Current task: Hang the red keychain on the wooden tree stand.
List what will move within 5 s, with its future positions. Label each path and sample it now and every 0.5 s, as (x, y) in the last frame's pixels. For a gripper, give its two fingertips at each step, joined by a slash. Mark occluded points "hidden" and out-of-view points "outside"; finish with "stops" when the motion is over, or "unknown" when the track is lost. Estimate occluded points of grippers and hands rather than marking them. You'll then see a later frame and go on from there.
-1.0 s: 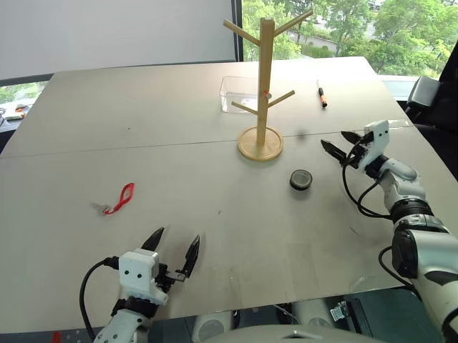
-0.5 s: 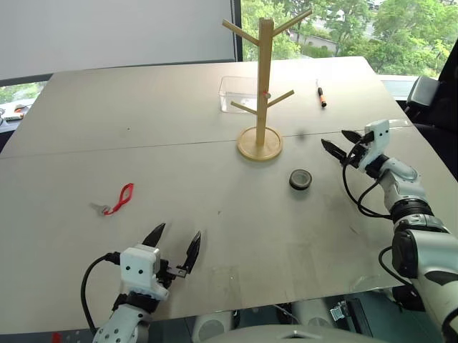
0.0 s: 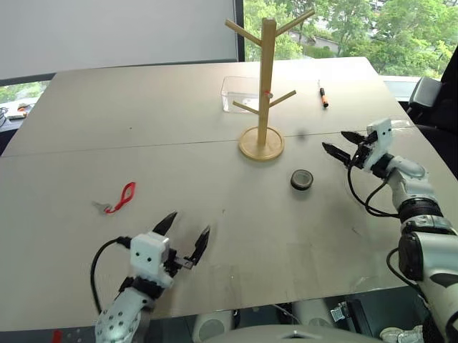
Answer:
black round cap: (301, 179) (301, 179) (301, 179) (302, 178) (302, 177) (346, 160) (390, 143) (401, 141) (401, 141) (404, 142) (404, 143)
left gripper: (177, 212)/(210, 226) (222, 189)/(245, 212) (225, 189)/(248, 212) (229, 189)/(251, 213) (232, 189)/(254, 213) (232, 188)/(254, 213) (231, 188)/(253, 212) (196, 183)/(222, 203) (138, 175)/(170, 187) (103, 205)/(138, 216) (100, 201)/(134, 212)
right gripper: (322, 142)/(341, 131) (311, 182)/(321, 160) (307, 179)/(314, 163) (303, 176)/(308, 166) (299, 173)/(301, 168) (343, 157)/(346, 152) (386, 141)/(390, 135) (361, 162)/(367, 145) (306, 201)/(310, 172) (294, 223)/(295, 190) (292, 225)/(293, 192)

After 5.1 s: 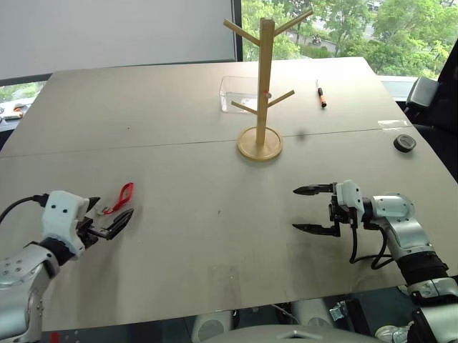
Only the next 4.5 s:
red keychain with keys: (114, 200) (119, 200) (125, 201) (140, 169) (188, 128) (230, 118) (271, 109) (274, 102) (274, 106) (273, 111)
left gripper: (100, 198)/(134, 209) (116, 202)/(135, 209) (127, 206)/(130, 209) (137, 171)/(140, 174) (185, 131)/(189, 135) (225, 123)/(229, 126) (266, 114)/(269, 117) (269, 107)/(272, 109) (265, 105)/(274, 111) (253, 96)/(287, 116)
right gripper: (292, 224)/(293, 191) (292, 220)/(294, 188) (293, 215)/(296, 183) (306, 195)/(312, 164) (321, 155)/(330, 124) (326, 138)/(337, 106) (331, 120)/(343, 87) (331, 123)/(345, 90) (332, 124)/(346, 93) (331, 126)/(346, 96)

